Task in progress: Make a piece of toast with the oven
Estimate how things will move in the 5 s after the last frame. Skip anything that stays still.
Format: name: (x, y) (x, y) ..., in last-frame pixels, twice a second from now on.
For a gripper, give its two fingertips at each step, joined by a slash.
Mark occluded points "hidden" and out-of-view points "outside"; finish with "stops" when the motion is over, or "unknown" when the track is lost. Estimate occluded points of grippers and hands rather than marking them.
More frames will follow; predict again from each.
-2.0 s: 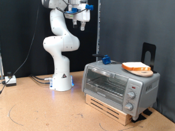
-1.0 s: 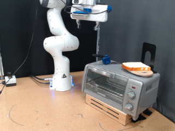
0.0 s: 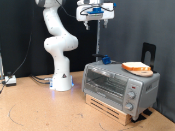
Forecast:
glass oven door with gray handle: (105, 86) (105, 86) (105, 86) (105, 86) (105, 86) (105, 86) (105, 86) (105, 86) (105, 86) (102, 88) (97, 96)
gripper: (89, 29)/(103, 28) (97, 31)/(109, 25) (95, 35)/(107, 29) (85, 46)/(97, 40) (84, 49)/(96, 42) (79, 59)/(90, 52) (77, 70)/(88, 64) (82, 73)/(94, 66) (83, 74)/(94, 67) (77, 77)/(89, 72) (64, 85)/(78, 81)

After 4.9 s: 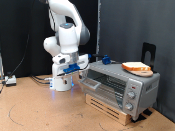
glass oven door with gray handle: (99, 92) (91, 109) stops
gripper: (67, 83)/(80, 79) (56, 91)/(71, 88) (49, 95)/(64, 92) (51, 93)/(66, 87) (63, 80)/(75, 71) (68, 71)/(80, 62) (88, 61)/(93, 51) (96, 53)/(96, 45) (108, 40)/(102, 38) (109, 35)/(103, 32) (108, 32)/(100, 30)

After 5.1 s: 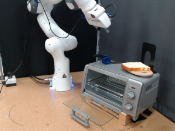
gripper: (107, 32)/(99, 30) (102, 33)/(96, 31) (104, 41)/(99, 39) (106, 51)/(101, 48) (106, 56)/(100, 52) (108, 59)/(101, 55) (110, 61)/(103, 57) (111, 61)/(104, 58) (110, 62)/(104, 59) (108, 62)/(105, 60) (109, 59)/(106, 57)

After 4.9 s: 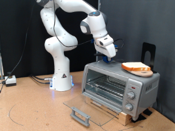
black spatula with blue grip block: (107, 58) (106, 51) (105, 50) (96, 52) (91, 53) (79, 56) (80, 58) (83, 60) (87, 62) (94, 63) (100, 64)
gripper: (109, 60)/(106, 58) (107, 53)/(104, 52) (105, 52)/(103, 50) (95, 54)/(95, 53) (90, 55)/(90, 53) (77, 58)/(78, 56) (78, 59)/(78, 58) (82, 62)/(82, 60) (86, 63)/(85, 61) (93, 66)/(92, 63) (98, 65)/(98, 63)

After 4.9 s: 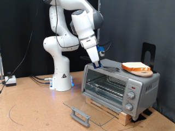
black spatula with blue grip block: (99, 64) (103, 61) (104, 62) (104, 63) (105, 65) (106, 64) (107, 63) (106, 63) (107, 64) (109, 64) (111, 64)
gripper: (97, 66)/(96, 63) (103, 63)/(101, 61) (103, 63)/(102, 61) (101, 64)/(100, 62) (103, 67)/(102, 64) (106, 65)/(104, 63) (106, 65)/(105, 63) (104, 65)/(103, 63) (104, 65)/(103, 63) (106, 63)/(105, 61) (109, 64)/(107, 62)

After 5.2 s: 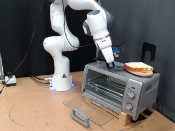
black spatula with blue grip block: (112, 64) (116, 65) (120, 65) (121, 64) (121, 63) (118, 62) (113, 60) (104, 60) (88, 61) (76, 62) (66, 62)
slice of bread: (138, 67) (139, 67) (139, 67) (139, 67) (139, 65) (137, 62) (131, 61) (124, 61) (107, 63) (96, 64) (86, 65)
gripper: (111, 66)/(110, 64) (116, 69)/(115, 66) (119, 67)/(117, 65) (120, 66)/(118, 64) (121, 65)/(120, 64) (118, 63)/(117, 61) (112, 62)/(111, 60) (102, 63)/(102, 60) (86, 63)/(86, 61) (69, 64)/(70, 61) (64, 67)/(65, 64)

